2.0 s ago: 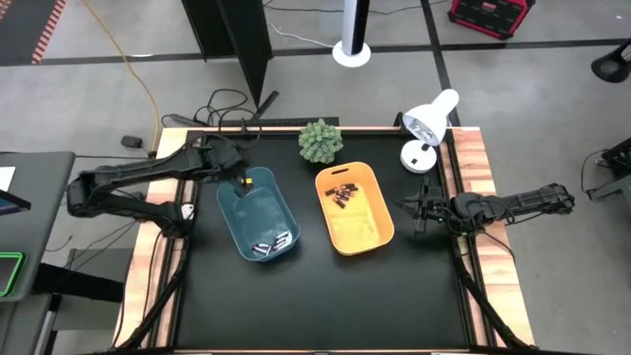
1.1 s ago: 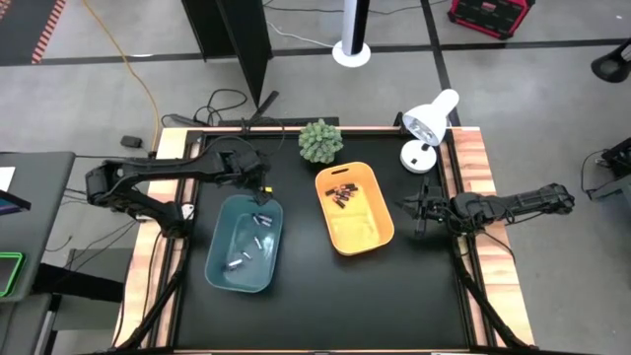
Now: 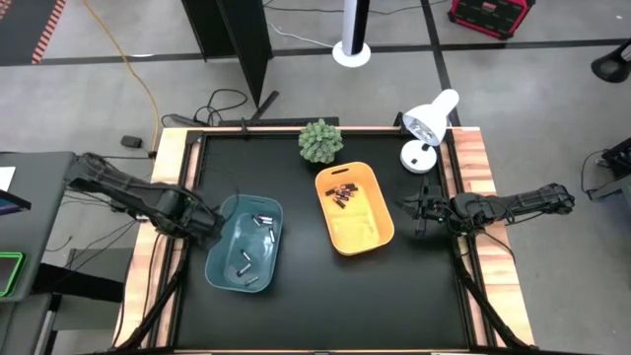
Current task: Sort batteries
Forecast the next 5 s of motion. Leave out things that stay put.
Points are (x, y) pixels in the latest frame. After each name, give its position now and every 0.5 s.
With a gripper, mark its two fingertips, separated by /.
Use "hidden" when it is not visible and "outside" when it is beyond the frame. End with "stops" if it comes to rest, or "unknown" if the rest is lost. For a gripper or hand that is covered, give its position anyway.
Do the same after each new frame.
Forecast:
teal plastic bin: (245, 244) (255, 244) (262, 243) (268, 243) (272, 241) (276, 238) (278, 238) (279, 238) stops
orange plastic bin: (354, 208) (354, 208) (354, 209) (354, 209) (351, 211) (349, 212) (348, 213) (348, 215) (349, 223) (349, 230) (349, 234)
left gripper: (204, 248)/(208, 246) (217, 270)/(221, 268) (224, 267)/(228, 265) (231, 263)/(235, 261) (235, 260)/(239, 258) (239, 256)/(243, 254) (241, 254)/(245, 252) (242, 254)/(246, 252) (242, 255)/(246, 253) (246, 255)/(250, 253) (248, 255)/(252, 253)
right gripper: (394, 201)/(394, 203) (393, 205)/(393, 207) (391, 209)/(391, 212) (389, 213)/(389, 216) (377, 220)/(377, 223) (365, 228)/(365, 230) (345, 238)/(345, 241) (339, 250)/(339, 253) (336, 261)/(336, 264) (336, 270)/(337, 273) (335, 275)/(336, 278)

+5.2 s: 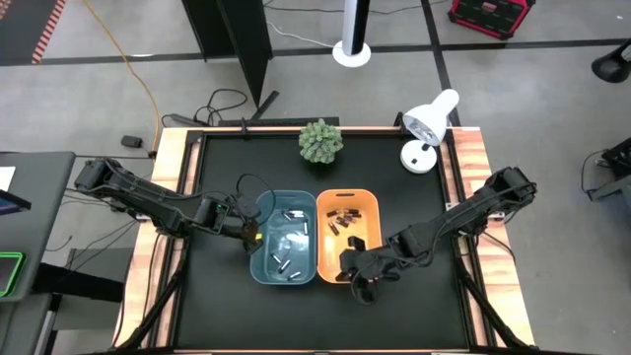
left gripper: (248, 254)/(252, 252) (249, 254)/(253, 252) (250, 246)/(253, 244) (251, 237)/(252, 235) (251, 229)/(251, 227) (250, 226)/(250, 224) (249, 222)/(249, 220) stops
right gripper: (335, 277)/(336, 280) (333, 278)/(334, 281) (350, 262)/(350, 264) (366, 246)/(367, 248) (381, 231)/(381, 233) (385, 225)/(385, 227) (390, 219)/(390, 221) (391, 216)/(391, 218) stops

